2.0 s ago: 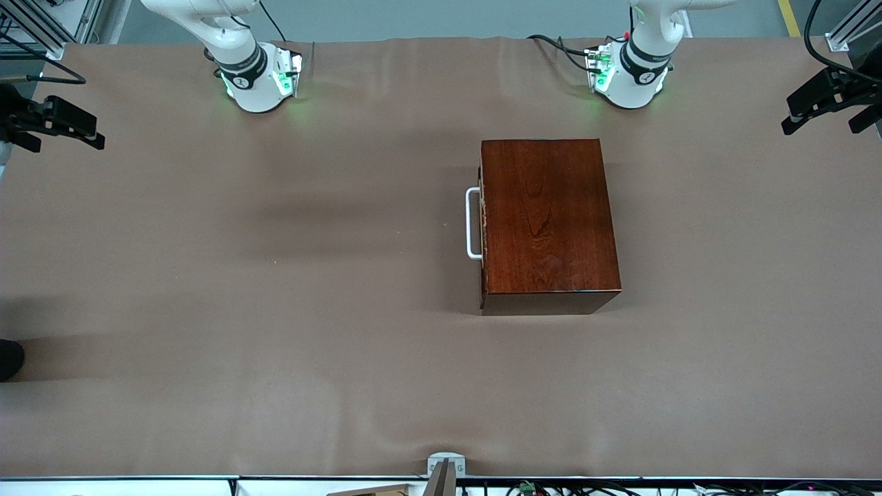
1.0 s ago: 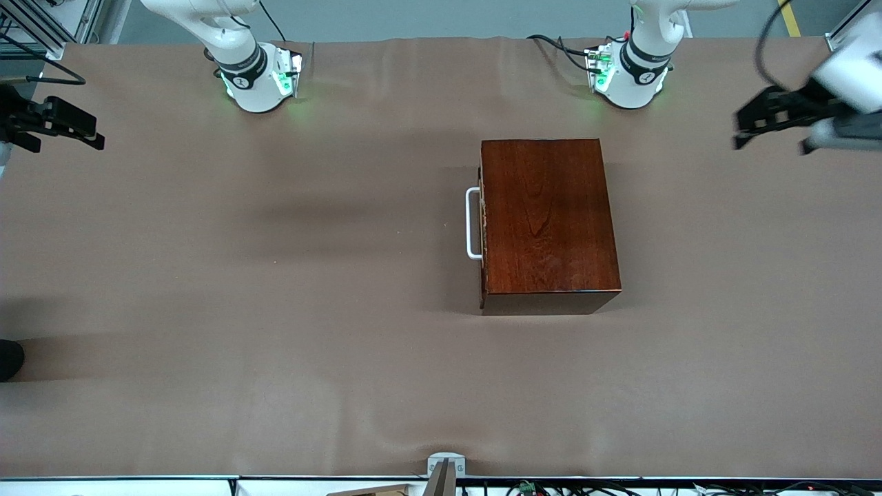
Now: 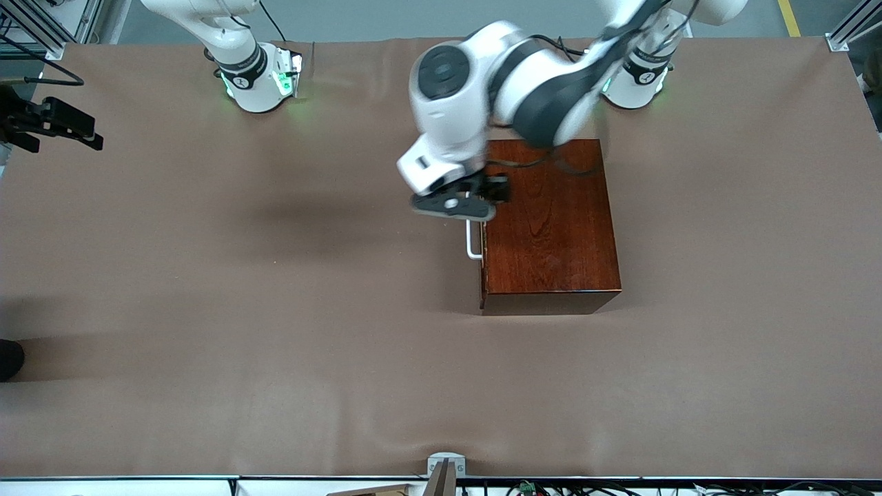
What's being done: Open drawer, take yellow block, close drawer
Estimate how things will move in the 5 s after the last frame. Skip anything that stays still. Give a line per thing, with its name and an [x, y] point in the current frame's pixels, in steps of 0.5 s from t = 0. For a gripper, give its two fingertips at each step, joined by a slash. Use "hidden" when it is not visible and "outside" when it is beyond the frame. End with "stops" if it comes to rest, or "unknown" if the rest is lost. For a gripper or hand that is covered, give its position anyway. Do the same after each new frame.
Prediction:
wooden drawer with white handle: [531, 226] [531, 226] [531, 226] [531, 226] [529, 226] [516, 226] [497, 226] [478, 226] [467, 226] stops
robot's left gripper: [448, 199]/[493, 205] [425, 219]/[464, 214] [442, 225]/[479, 218] [440, 232]/[476, 223] [434, 237]/[469, 227] [419, 237]/[456, 227] [394, 237]/[431, 227] [371, 238]/[409, 229] [368, 239]/[406, 229] [372, 232]/[413, 220] [479, 225]/[527, 202]
robot's right gripper: [41, 147]/[100, 145] [41, 147]/[100, 145] [41, 147]/[100, 145] [42, 146]/[100, 144] [42, 146]/[101, 144] [42, 146]/[101, 144] [42, 146]/[100, 144] [39, 146]/[98, 144] [39, 146]/[98, 144] [45, 147]/[103, 144] [53, 166]/[109, 165]

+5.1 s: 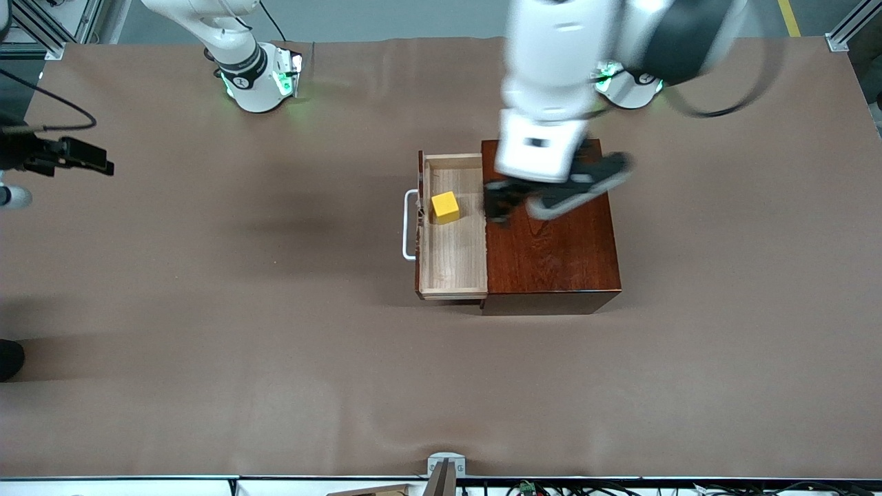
robot's left gripper: [498, 225]/[547, 201] [698, 219]/[759, 201] [788, 192]/[858, 184] [804, 163]/[872, 163] [777, 158]/[844, 161] [764, 158]/[828, 163] [760, 160]/[823, 164] [757, 164]/[819, 168] stops
robot's right gripper: [55, 170]/[110, 169] [54, 194]/[107, 194] [74, 199]/[123, 205] [117, 200]/[162, 215] [186, 186]/[228, 210] [212, 179]/[251, 208] [281, 180]/[311, 214] [336, 176]/[357, 214] [405, 177]/[415, 215] [438, 180]/[442, 217] [440, 192]/[445, 226]

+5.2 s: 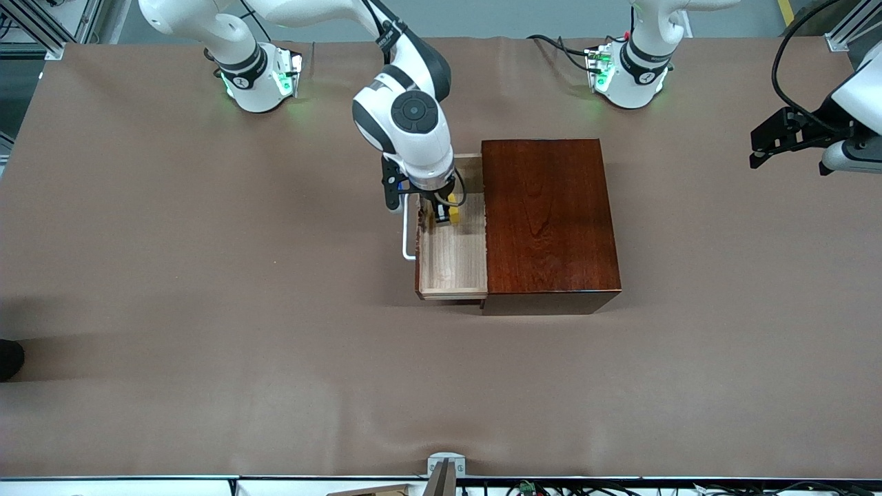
yellow block: [445, 207] [443, 209] [423, 215] [388, 211] [347, 221] [283, 223] [252, 230] [228, 237] [207, 246] [197, 257] [196, 262]
wooden drawer with white handle: [467, 226] [467, 226] [467, 226] [467, 226] [467, 226] [467, 226] [467, 226] [470, 225] [496, 225] [528, 226] [533, 226]
robot's left gripper: [754, 164]/[819, 170] [776, 173]/[842, 176] [743, 175]/[805, 180] [585, 189]/[638, 188] [439, 204]/[483, 191] [365, 227]/[400, 208] [364, 242]/[389, 220] [378, 244]/[400, 218] [413, 250]/[431, 219] [451, 251]/[464, 217] [453, 251]/[465, 216]
robot's right gripper: [441, 198]/[445, 221] [441, 200]/[444, 221] [416, 205]/[419, 228] [381, 200]/[387, 224] [340, 213]/[351, 235] [269, 219]/[291, 233] [238, 228]/[261, 238] [209, 232]/[232, 239] [191, 249]/[213, 252] [179, 257]/[201, 259] [181, 264]/[202, 266]

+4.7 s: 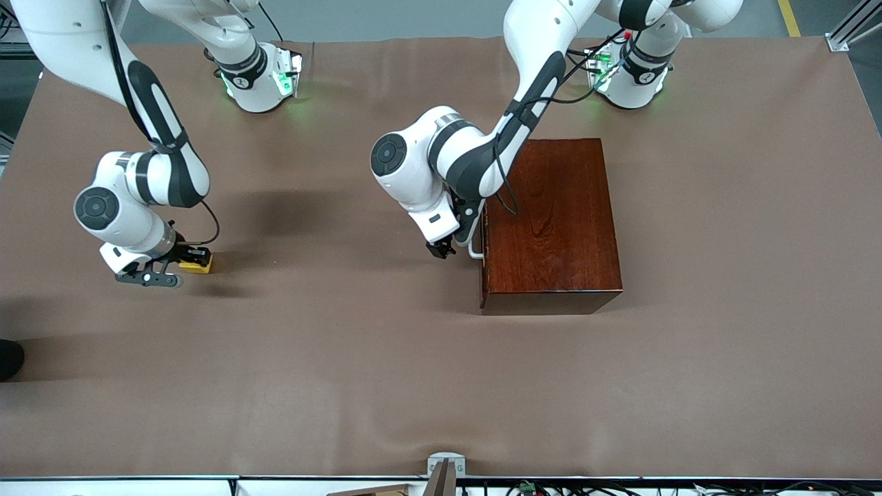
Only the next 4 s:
robot's left gripper: [452, 251]/[465, 216] [450, 250]/[465, 215] [490, 246]/[510, 205] [589, 230]/[623, 192] [748, 189]/[805, 170] [796, 162]/[859, 162] [751, 132]/[812, 136] [759, 133]/[821, 136] [765, 142]/[828, 145]
robot's right gripper: [181, 261]/[202, 263] [181, 264]/[202, 266] [182, 259]/[212, 262] [158, 248]/[196, 252] [145, 235]/[185, 241] [120, 231]/[164, 233] [88, 215]/[136, 214] [65, 204]/[115, 201] [30, 165]/[84, 159]

